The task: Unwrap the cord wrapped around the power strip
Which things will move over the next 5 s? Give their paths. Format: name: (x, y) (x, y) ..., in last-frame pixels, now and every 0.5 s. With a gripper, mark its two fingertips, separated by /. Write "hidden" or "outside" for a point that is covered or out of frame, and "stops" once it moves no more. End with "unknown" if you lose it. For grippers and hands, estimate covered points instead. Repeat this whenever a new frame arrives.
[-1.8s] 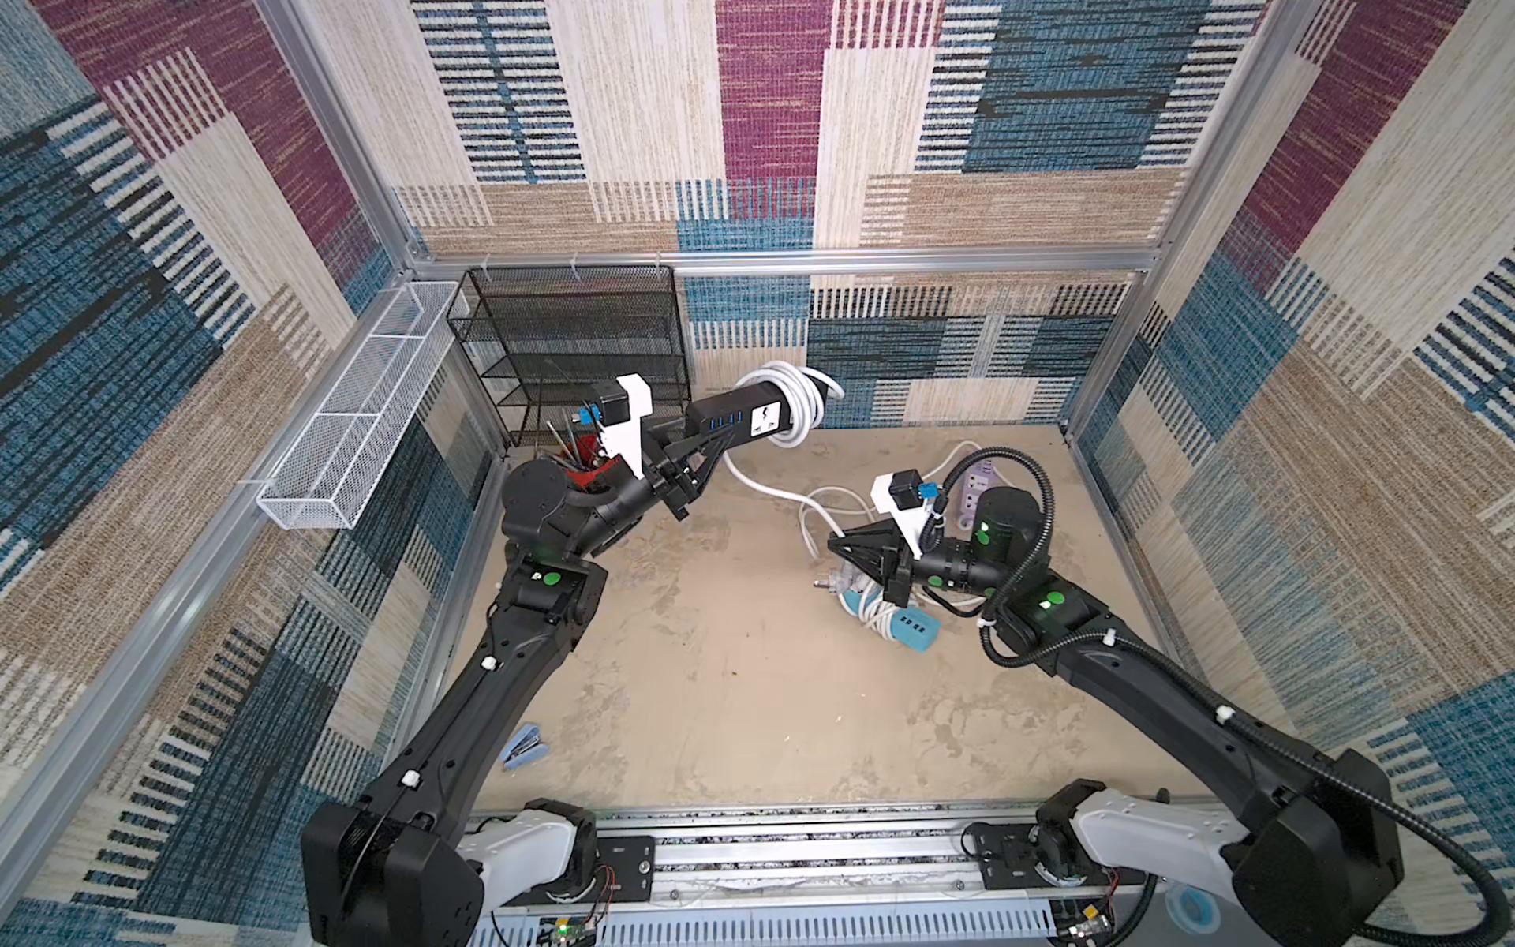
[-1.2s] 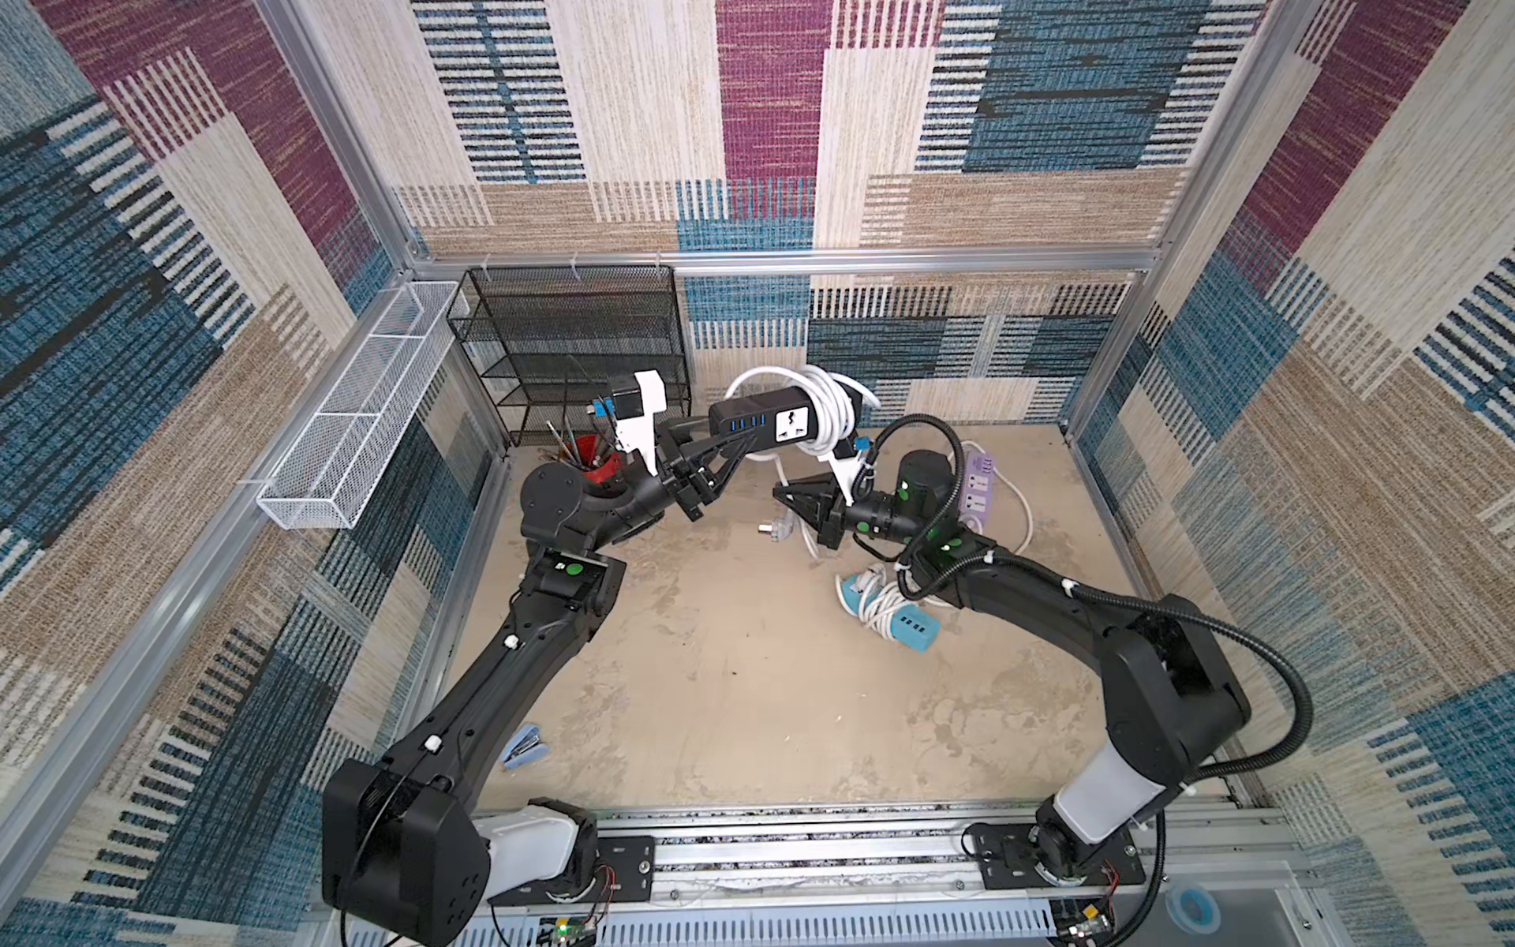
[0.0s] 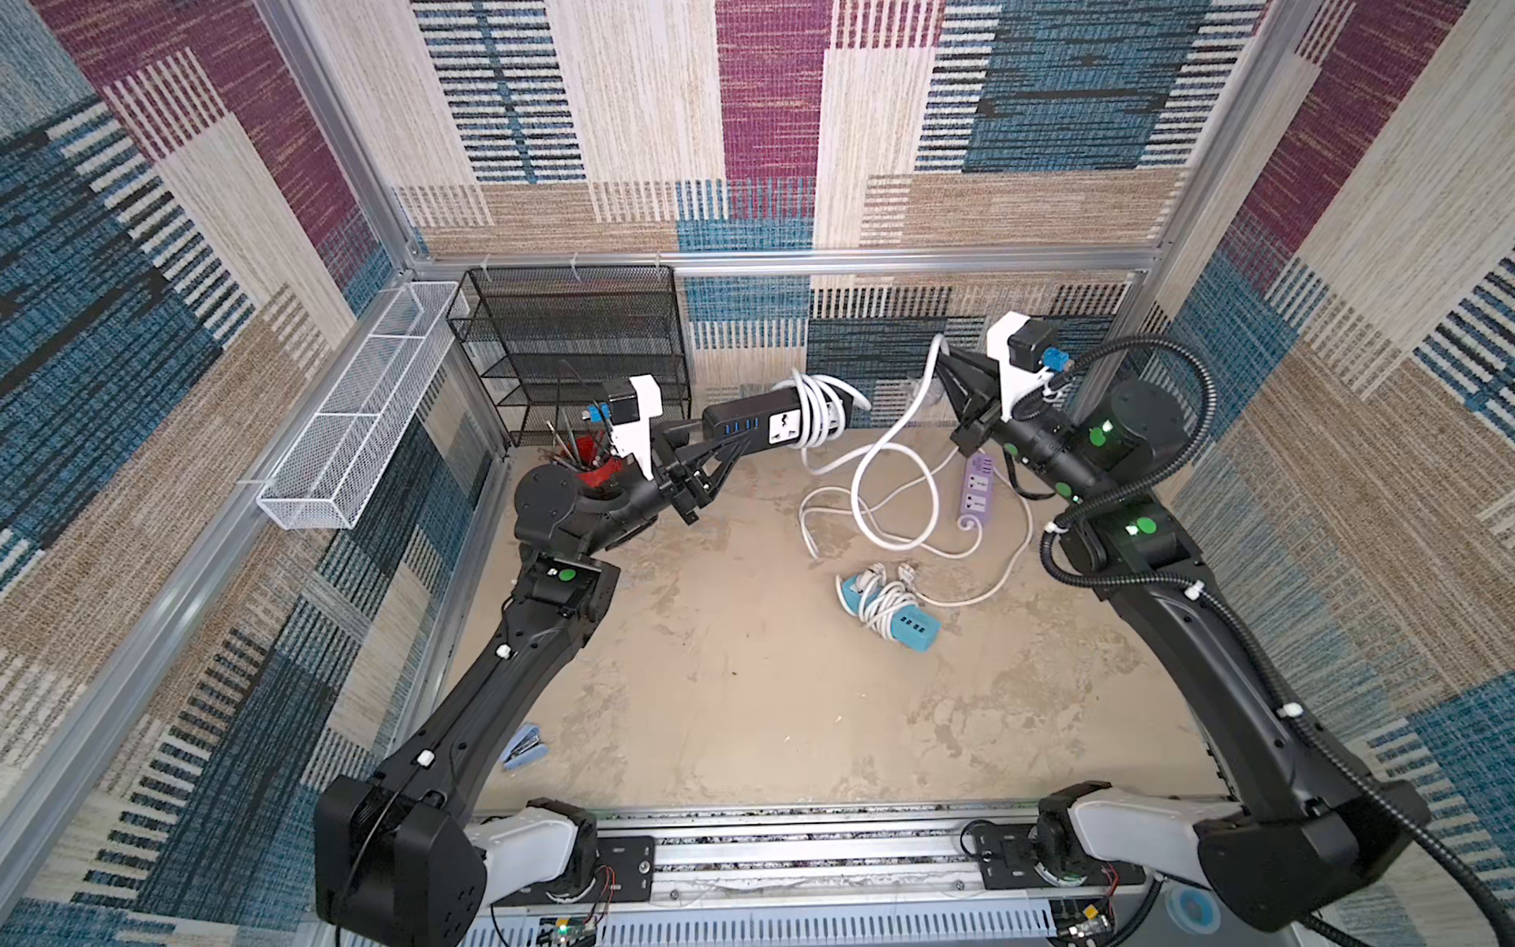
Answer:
black power strip: (765, 421) (685, 385) (660, 384) (658, 386) (659, 386) (664, 389) (681, 393) (702, 393) (717, 395) stops
thick white cord of the black power strip: (864, 443) (796, 433) (783, 423) (791, 430) (792, 436) (797, 439) (806, 446) stops
robot's left gripper: (736, 418)/(747, 433) (645, 393)/(666, 406) (628, 396)/(650, 405) (628, 399)/(651, 409) (628, 400)/(651, 410) (636, 400)/(658, 410) (651, 402)/(672, 413) (674, 401)/(692, 413) (683, 403)/(700, 415) stops
robot's right gripper: (929, 352)/(934, 348) (921, 437)/(925, 435) (982, 502)/(986, 502) (1001, 556)/(1006, 557) (1008, 569)/(1012, 571) (985, 536)/(1042, 554) (970, 471)/(1029, 481) (861, 469)/(902, 438) (772, 478)/(798, 421) (742, 446)/(752, 420) (752, 427)/(754, 423)

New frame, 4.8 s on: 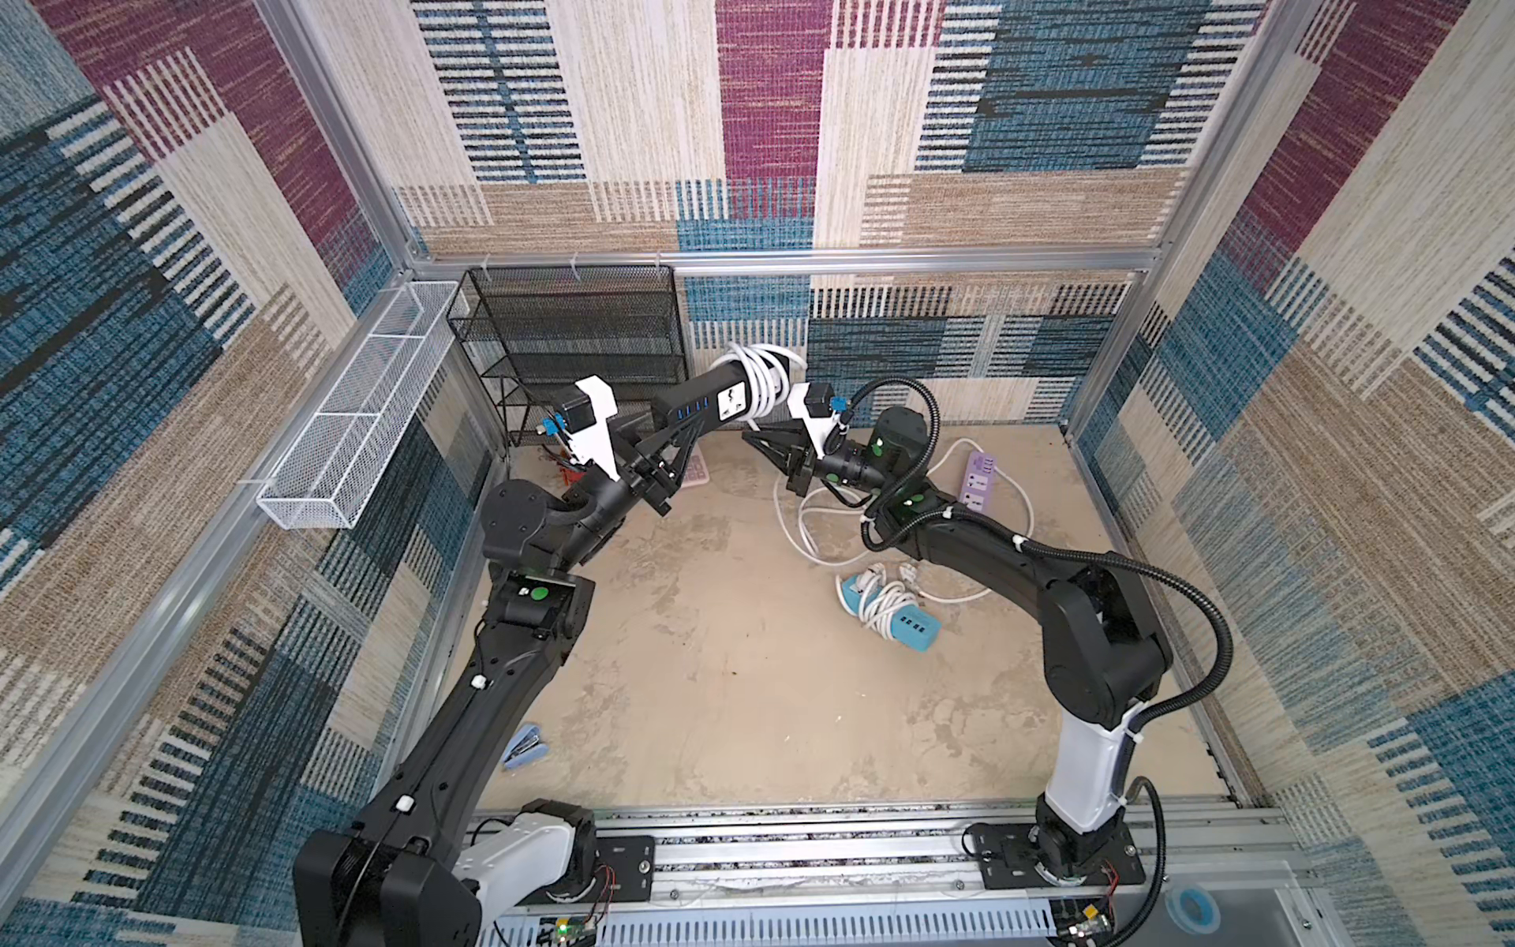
black power strip: (717, 395) (724, 395) (724, 395) (721, 392) (717, 388) (743, 398) (760, 402) (745, 400) (726, 401) (707, 402) (703, 403)
thick white cord of the black power strip: (810, 459) (817, 445) (831, 431) (805, 449) (779, 466) (824, 455) (840, 398) (868, 401) (878, 427) (889, 453) (899, 472)
robot's left gripper: (683, 403)/(700, 415) (691, 399)/(706, 412) (690, 400)/(705, 413) (675, 395)/(693, 407) (679, 393)/(695, 405) (709, 400)/(721, 413) (725, 405)/(736, 418) (694, 404)/(711, 414) (641, 406)/(665, 413) (647, 413)/(671, 419) (670, 420)/(692, 427)
robot's right gripper: (743, 434)/(745, 430) (775, 373)/(777, 369) (835, 350)/(838, 346) (826, 483)/(828, 478) (756, 527)/(757, 523) (751, 415)/(752, 412) (790, 304)/(792, 300) (905, 318)/(909, 314) (956, 429)/(961, 427) (1014, 528)/(1019, 528) (1047, 555)/(1051, 557)

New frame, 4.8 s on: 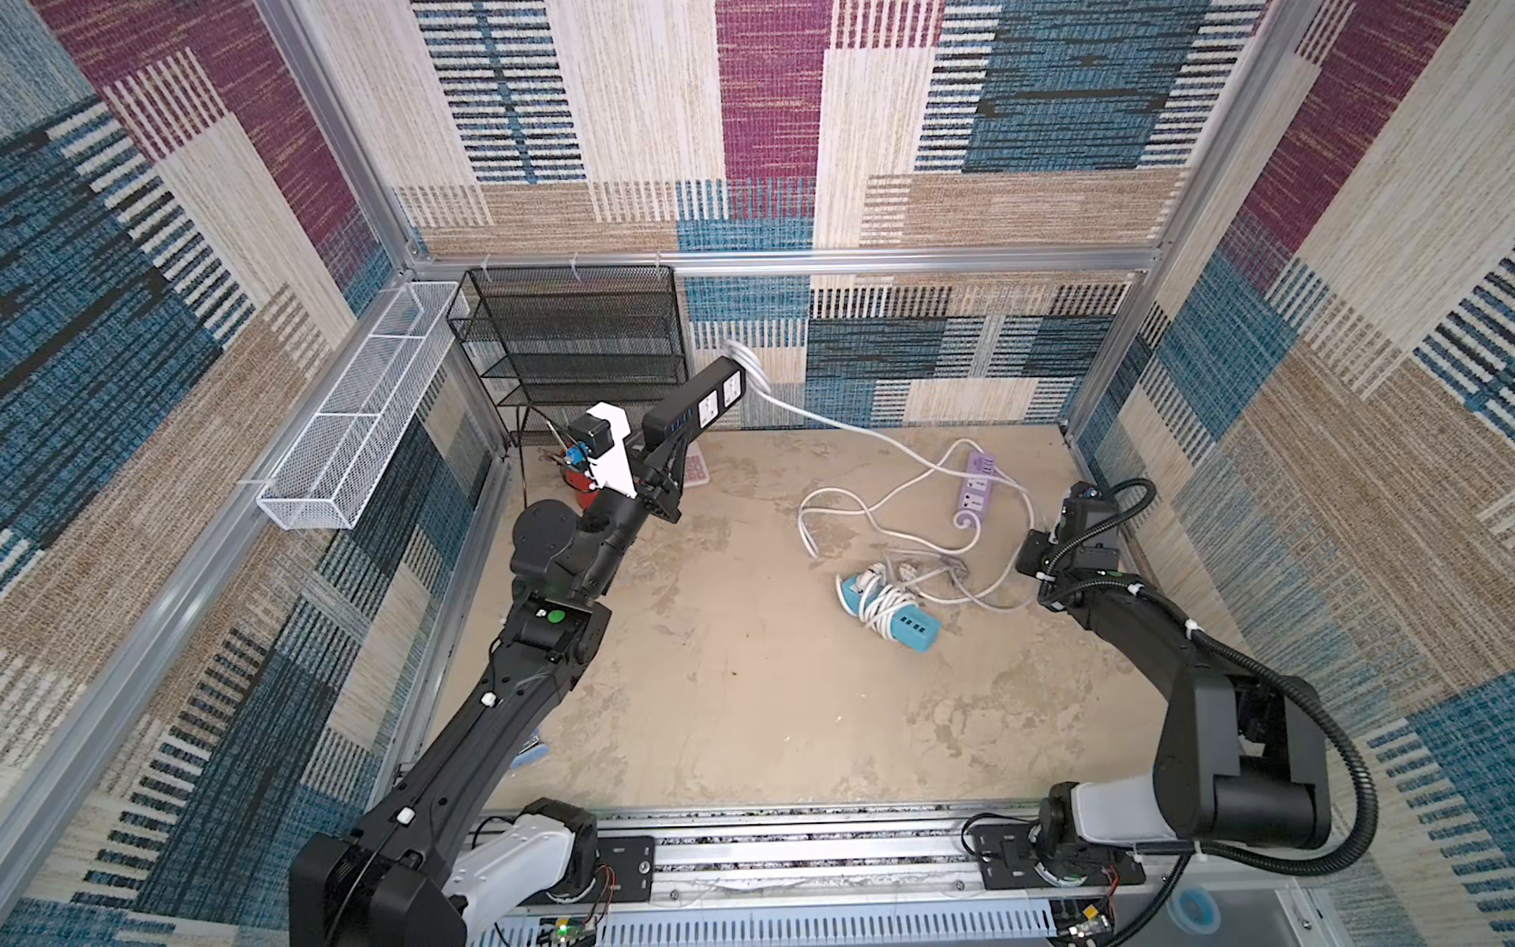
black power strip: (696, 402) (713, 405) (722, 402) (743, 405) (763, 407) (769, 406) (769, 402) (754, 395) (738, 387) (744, 388) (751, 391)
thick white cord of the black power strip: (895, 469) (904, 476) (902, 485) (915, 484) (928, 483) (933, 478) (935, 464) (895, 470) (854, 476) (860, 460) (887, 442)
robot's left gripper: (663, 417)/(685, 425) (679, 418)/(700, 427) (689, 415)/(709, 425) (702, 409)/(719, 422) (721, 412)/(734, 427) (735, 412)/(746, 425) (730, 409)/(742, 422) (695, 397)/(709, 408) (690, 395)/(704, 406) (708, 396)/(719, 407) (715, 399)/(726, 410)
robot's right gripper: (1041, 547)/(1045, 549) (1011, 552)/(1044, 563) (952, 484)/(1005, 478) (853, 458)/(885, 410) (846, 405)/(849, 400) (847, 367)/(849, 363) (874, 318)/(878, 313) (871, 419)/(873, 414) (781, 482)/(783, 478) (782, 381)/(784, 378) (825, 258)/(828, 254)

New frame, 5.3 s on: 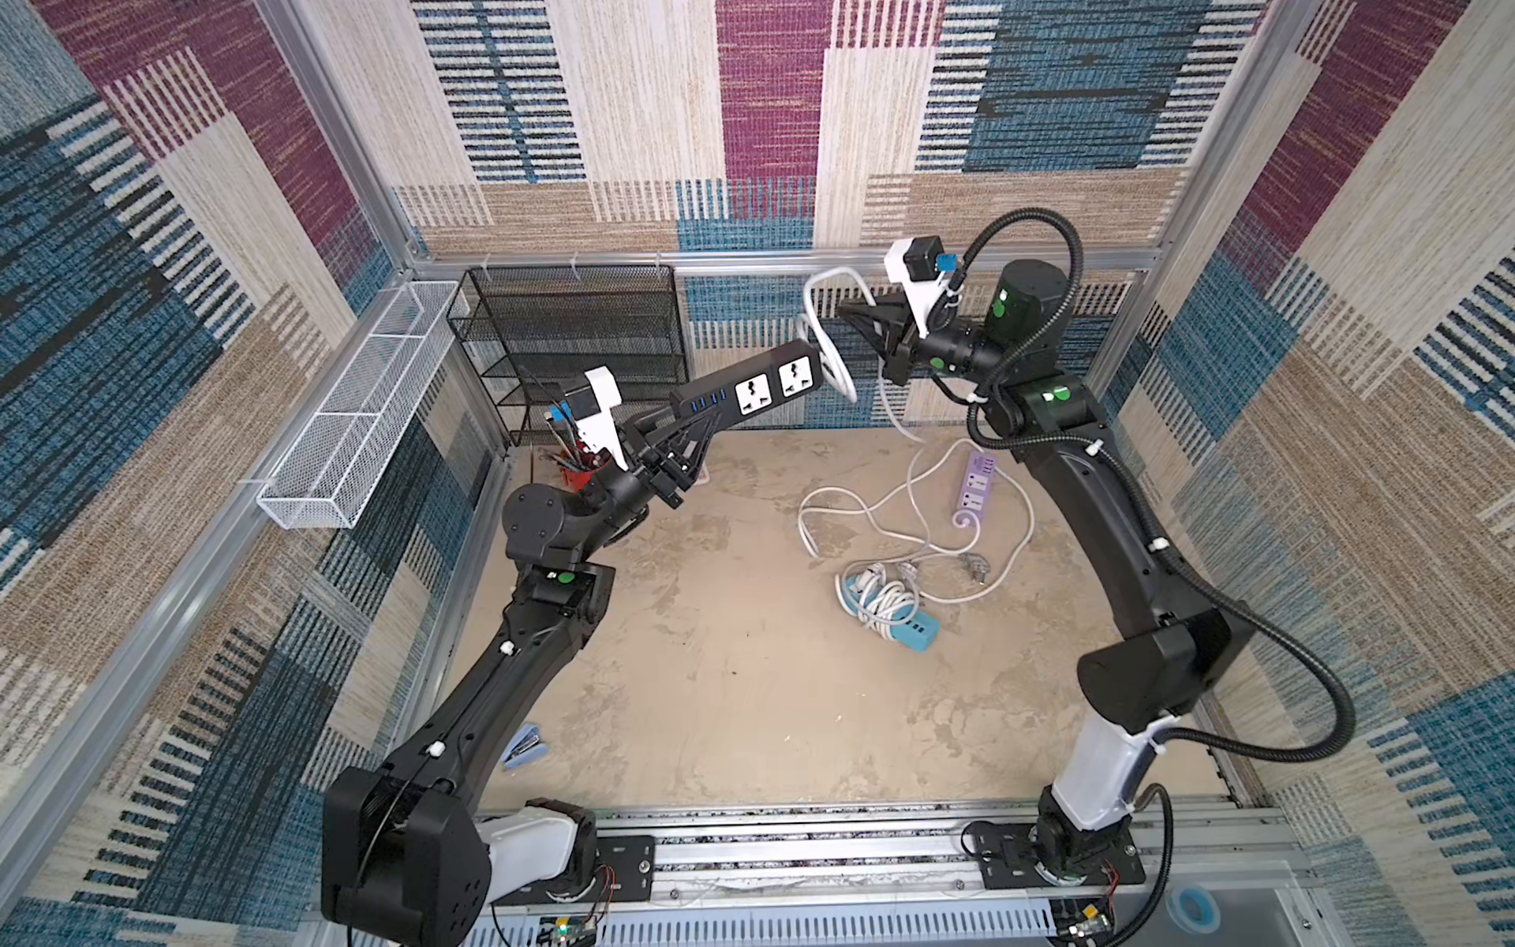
black power strip: (746, 391) (728, 382) (711, 373) (709, 369) (720, 371) (727, 376) (704, 382) (637, 369) (637, 378) (645, 384) (648, 386)
thick white cord of the black power strip: (890, 440) (863, 463) (836, 486) (839, 476) (868, 439) (907, 411) (923, 411) (906, 440) (920, 460) (925, 472) (929, 477)
robot's left gripper: (705, 398)/(716, 408) (676, 388)/(688, 396) (667, 385)/(680, 394) (668, 384)/(681, 392) (685, 384)/(694, 394) (690, 384)/(701, 393) (653, 393)/(670, 399) (593, 393)/(619, 398) (604, 397)/(629, 401) (612, 400)/(637, 404) (617, 401)/(640, 406)
robot's right gripper: (837, 311)/(840, 307) (819, 430)/(821, 426) (769, 484)/(771, 481) (740, 439)/(742, 435) (769, 328)/(771, 325) (889, 278)/(893, 276) (935, 306)/(939, 304) (953, 422)/(958, 421) (1034, 489)/(1038, 489) (1047, 498)/(1051, 499) (1062, 514)/(1065, 516)

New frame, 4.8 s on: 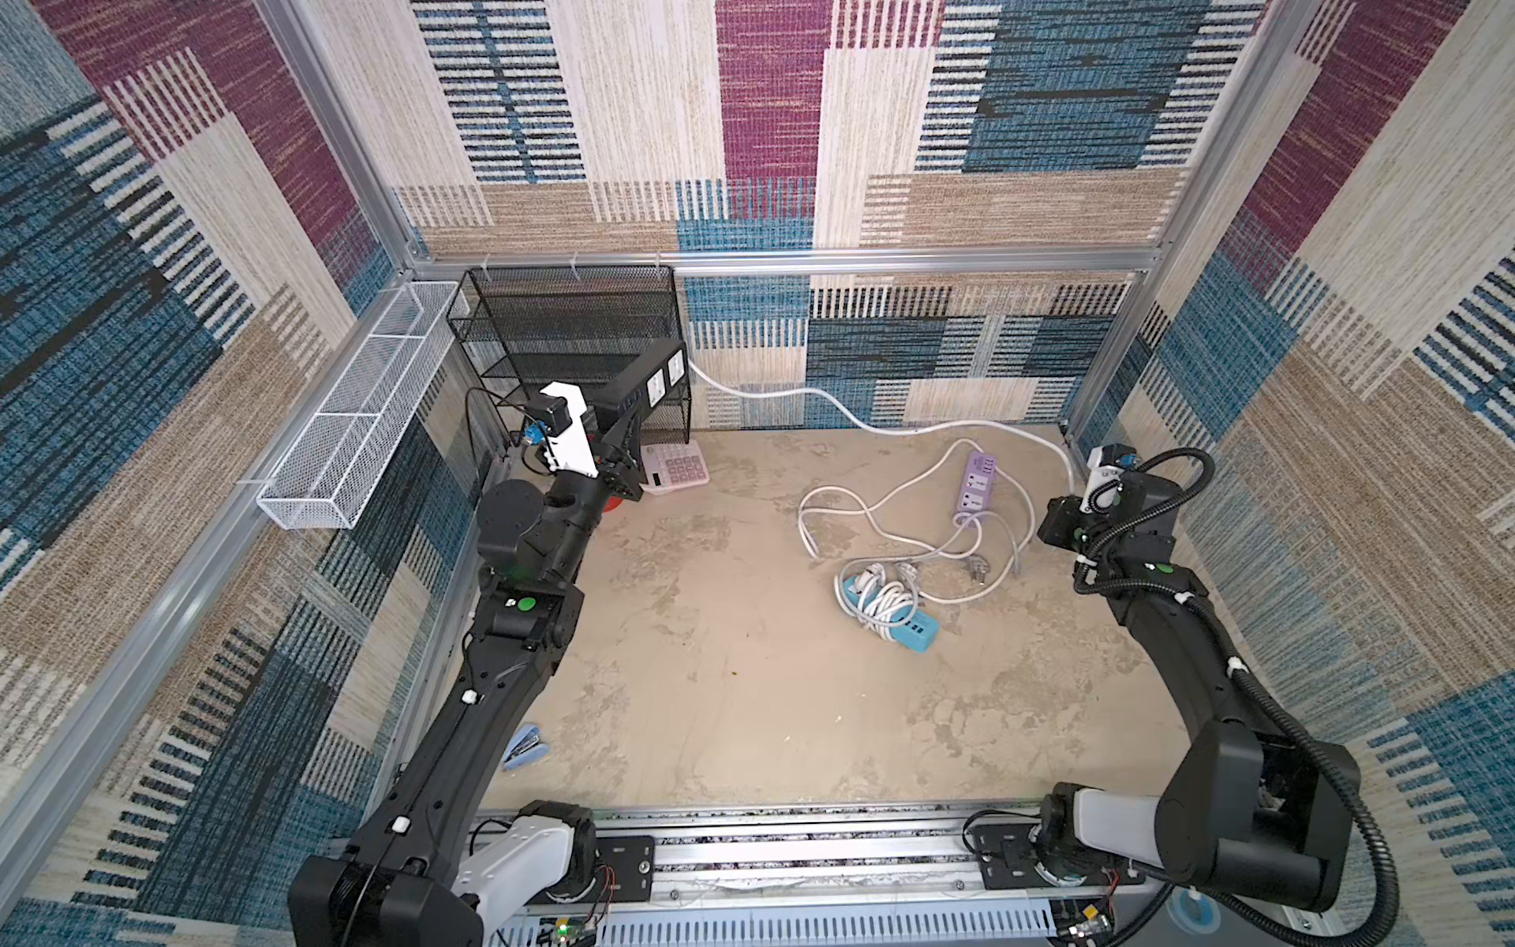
black power strip: (646, 384) (651, 389) (655, 394) (658, 398) (658, 398) (653, 396) (649, 385) (669, 372) (717, 382) (761, 420) (787, 443)
thick white cord of the black power strip: (928, 473) (930, 483) (932, 492) (933, 497) (933, 497) (926, 497) (905, 498) (878, 512) (861, 545) (858, 558) (857, 563)
robot's left gripper: (614, 400)/(638, 405) (618, 402)/(642, 407) (623, 408)/(646, 413) (623, 409)/(646, 415) (625, 409)/(647, 415) (620, 407)/(642, 412) (618, 404)/(641, 408) (632, 378)/(654, 382) (692, 384)/(711, 392) (743, 423)/(758, 435) (758, 434)/(770, 448)
robot's right gripper: (1051, 504)/(1056, 505) (1069, 524)/(1072, 526) (1076, 543)/(1079, 545) (1076, 547)/(1079, 549) (1076, 548)/(1079, 550) (1069, 543)/(1093, 561) (1049, 520)/(1094, 550) (1011, 517)/(1057, 539) (937, 483)/(986, 473) (861, 493)/(909, 438) (802, 492)/(845, 425)

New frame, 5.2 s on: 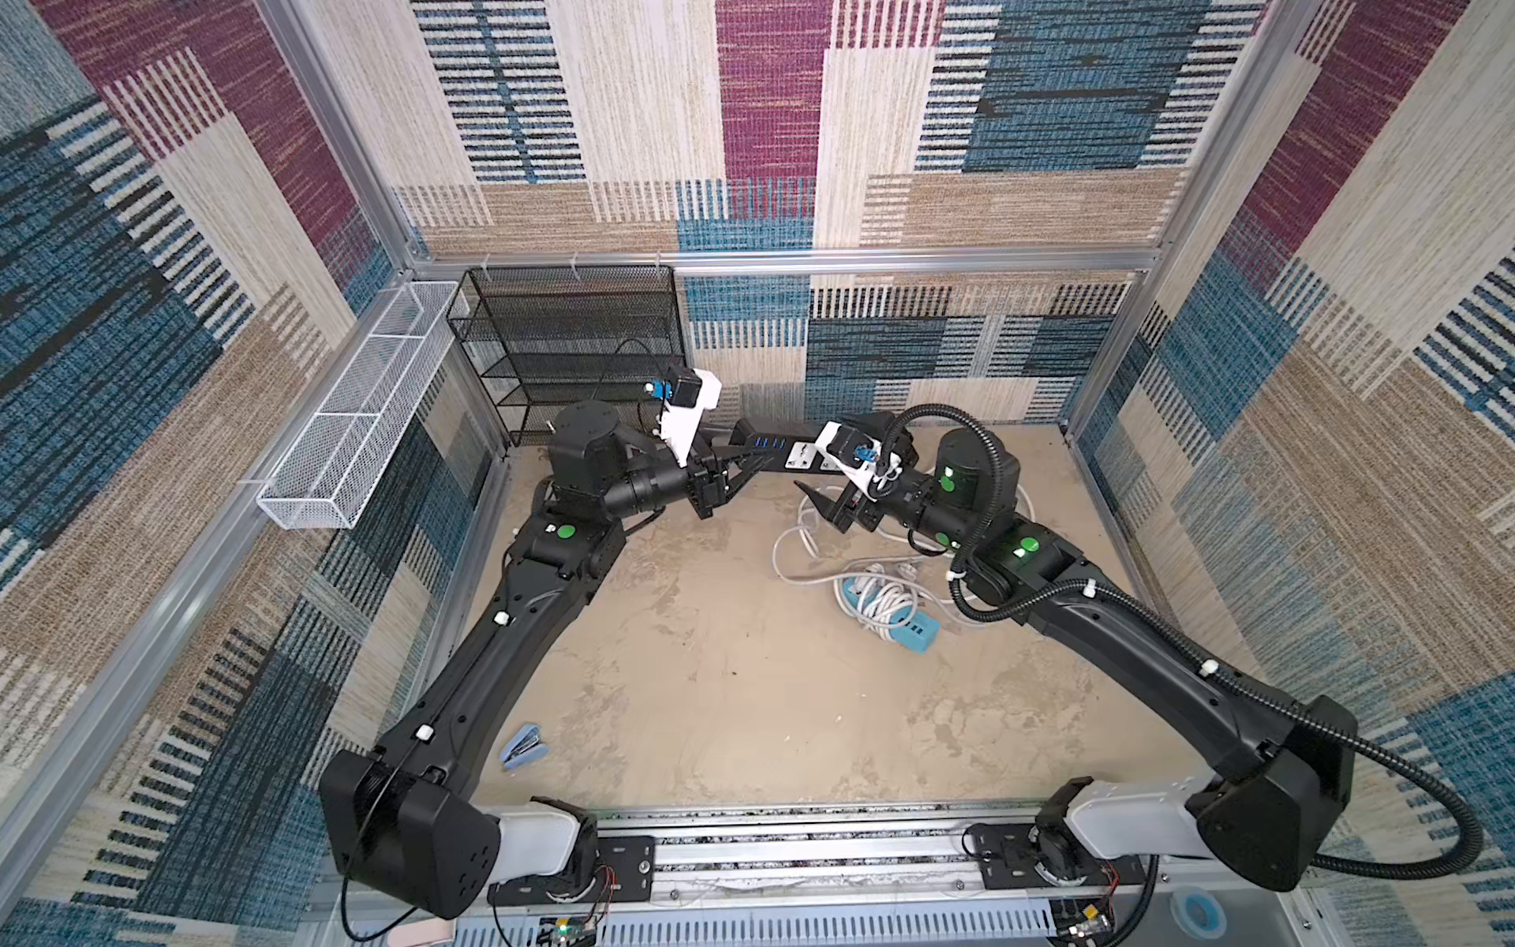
black power strip: (793, 447) (802, 457) (799, 457) (858, 411) (996, 413) (1079, 464) (1077, 505) (1065, 519) stops
thick white cord of the black power strip: (857, 563) (862, 568) (862, 576) (879, 563) (945, 563) (973, 574) stops
robot's left gripper: (762, 439)/(774, 453) (769, 442)/(780, 456) (765, 441)/(777, 453) (701, 407)/(749, 442) (679, 396)/(733, 426) (678, 397)/(732, 427) (678, 398)/(732, 428) (678, 398)/(731, 428) (678, 398)/(731, 428) (678, 398)/(732, 428) (716, 410)/(770, 447)
robot's right gripper: (797, 482)/(837, 419) (793, 474)/(817, 431) (793, 477)/(811, 440) (841, 436)/(867, 408) (981, 429)/(1015, 425) (1071, 480)/(1104, 490) (1065, 514)/(1095, 526) (1054, 528)/(1082, 540) (1031, 521)/(1077, 539) (1032, 488)/(1089, 506) (957, 500)/(1016, 506)

